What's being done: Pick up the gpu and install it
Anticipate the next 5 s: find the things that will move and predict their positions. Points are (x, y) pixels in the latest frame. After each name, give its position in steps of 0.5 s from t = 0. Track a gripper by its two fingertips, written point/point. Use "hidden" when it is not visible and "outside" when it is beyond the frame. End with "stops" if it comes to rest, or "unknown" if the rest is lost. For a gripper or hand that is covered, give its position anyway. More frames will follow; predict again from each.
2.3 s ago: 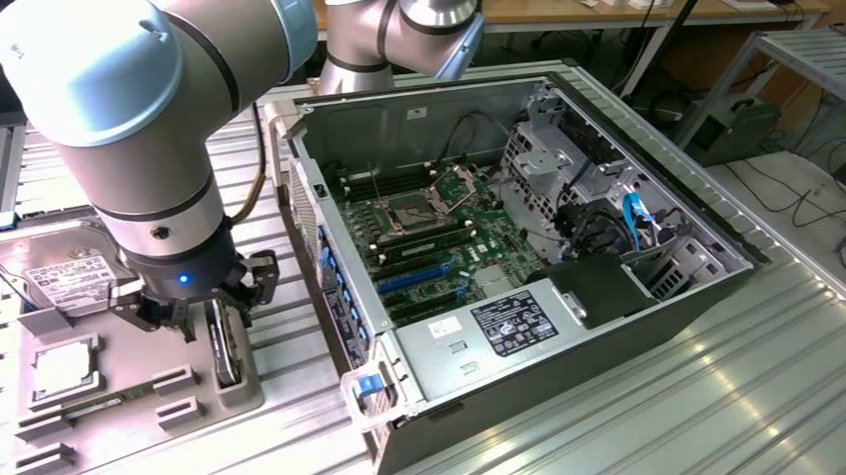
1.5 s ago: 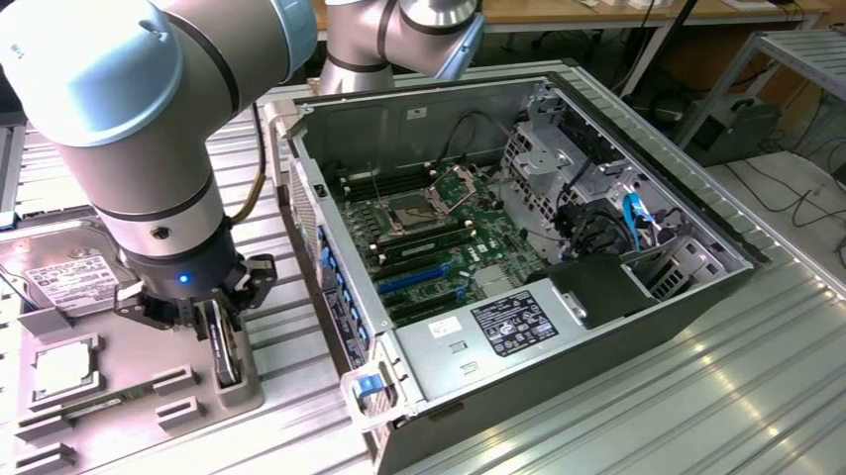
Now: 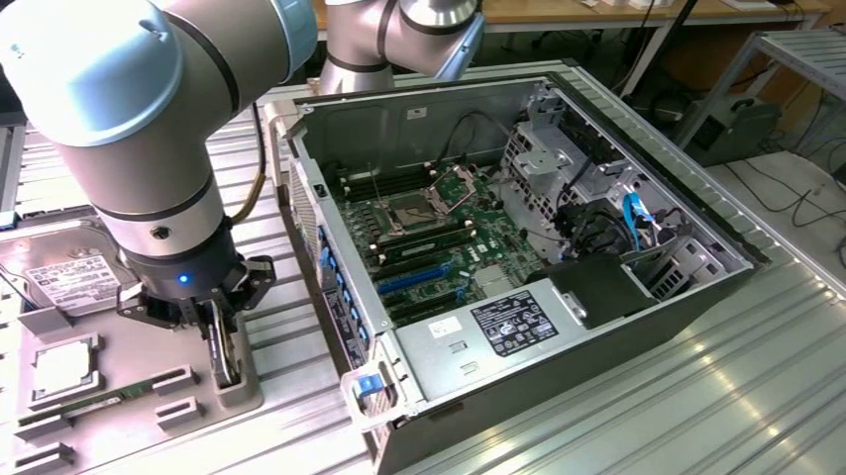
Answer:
graphics card with black fan: (217, 321) (217, 321) (217, 321) (217, 321) (215, 318) (215, 316) (213, 313) (211, 309) (210, 306) (208, 303) (206, 300)
gripper: (232, 327)/(214, 331) (232, 327)/(214, 331) (232, 326)/(214, 331) (232, 325)/(213, 330) (231, 323)/(212, 327) (230, 320)/(211, 325) (229, 317)/(210, 322) (227, 313)/(208, 318) (226, 310)/(206, 315) stops

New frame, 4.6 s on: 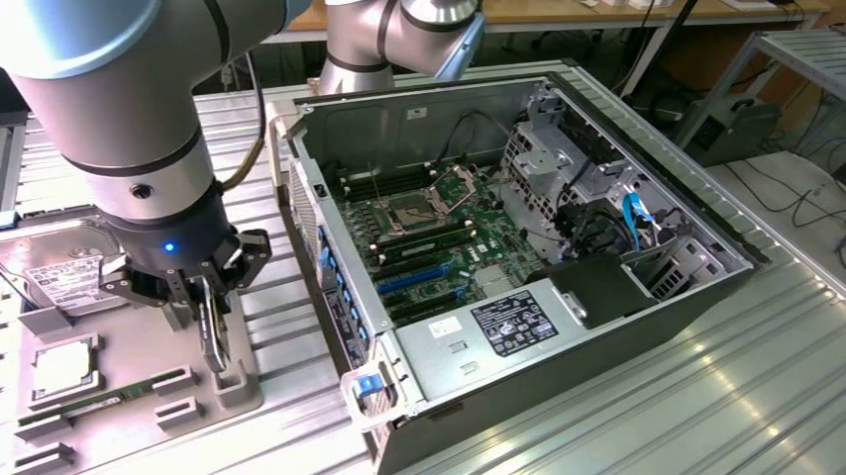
graphics card with black fan: (208, 302) (206, 299) (204, 294) (201, 288) (196, 274) (192, 267) (189, 260) (186, 255) (184, 247) (180, 237) (175, 222)
gripper: (225, 307)/(205, 312) (223, 303)/(203, 308) (221, 298)/(201, 303) (219, 292)/(198, 297) (214, 280)/(193, 285) (212, 273)/(190, 278) (209, 266)/(186, 270) (207, 261)/(184, 266) (205, 256)/(182, 261) (202, 246)/(177, 251) (196, 232)/(171, 236)

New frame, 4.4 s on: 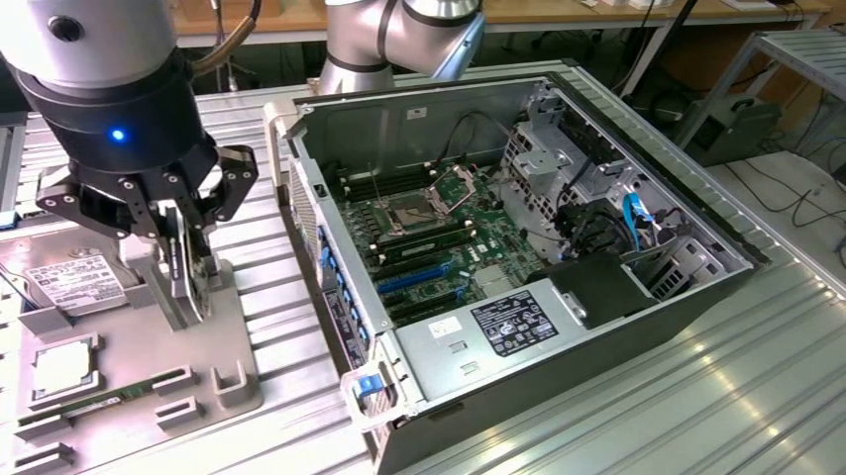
graphics card with black fan: (181, 240) (176, 225) (170, 210) (165, 196) (160, 181) (156, 168) (153, 160) (152, 159) (178, 155) (210, 150) (242, 146)
gripper: (203, 249)/(178, 253) (197, 235)/(172, 239) (191, 219)/(165, 223) (188, 209)/(161, 214) (181, 191)/(153, 195) (177, 178)/(147, 182) (174, 170)/(144, 174) (174, 170)/(143, 174) (179, 169)/(149, 173) (187, 167)/(157, 172) (232, 159)/(205, 164)

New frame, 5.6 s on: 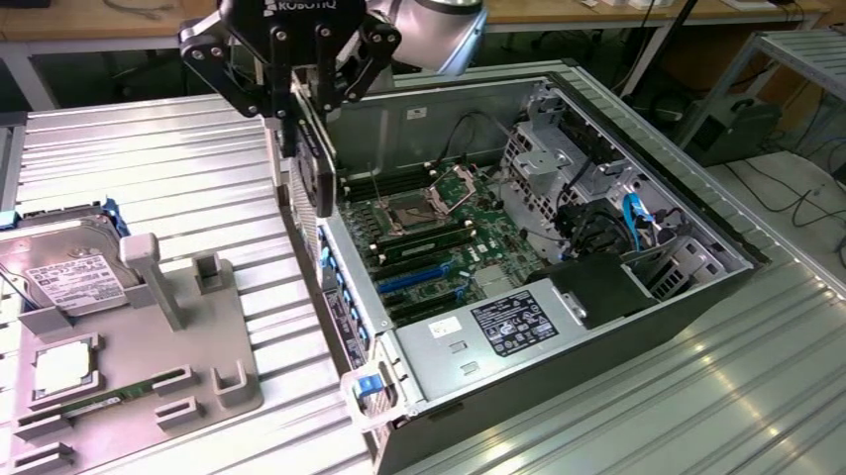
graphics card with black fan: (307, 137) (361, 130) (424, 121) (436, 120) (449, 117) (462, 114) (473, 113) (483, 111) (493, 110) (503, 109) (512, 107)
gripper: (317, 145)/(293, 149) (358, 138)/(336, 142) (427, 127)/(407, 130) (437, 125)/(419, 128) (449, 123)/(431, 126) (460, 121)/(442, 125) (470, 120)/(453, 123) (484, 118)/(467, 121) (497, 116)/(481, 119) (511, 114)/(495, 117) (513, 114)/(497, 117)

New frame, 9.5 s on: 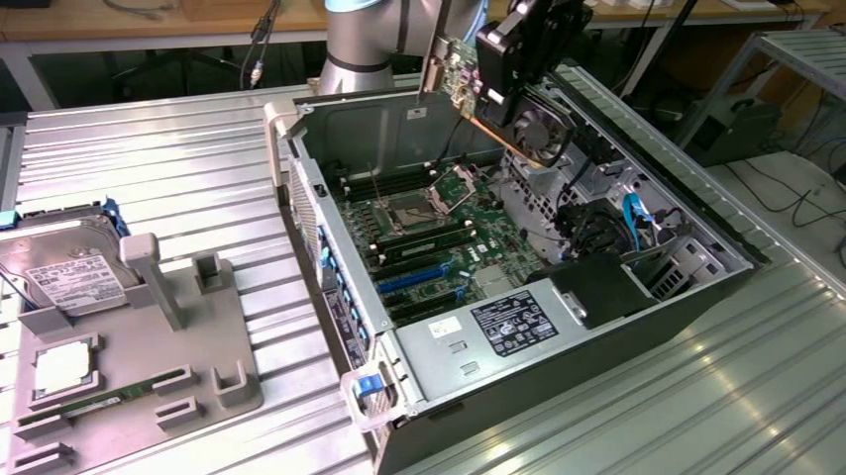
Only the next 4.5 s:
graphics card with black fan: (509, 104) (507, 104) (505, 103) (504, 103) (502, 102) (500, 102) (498, 101) (496, 100) stops

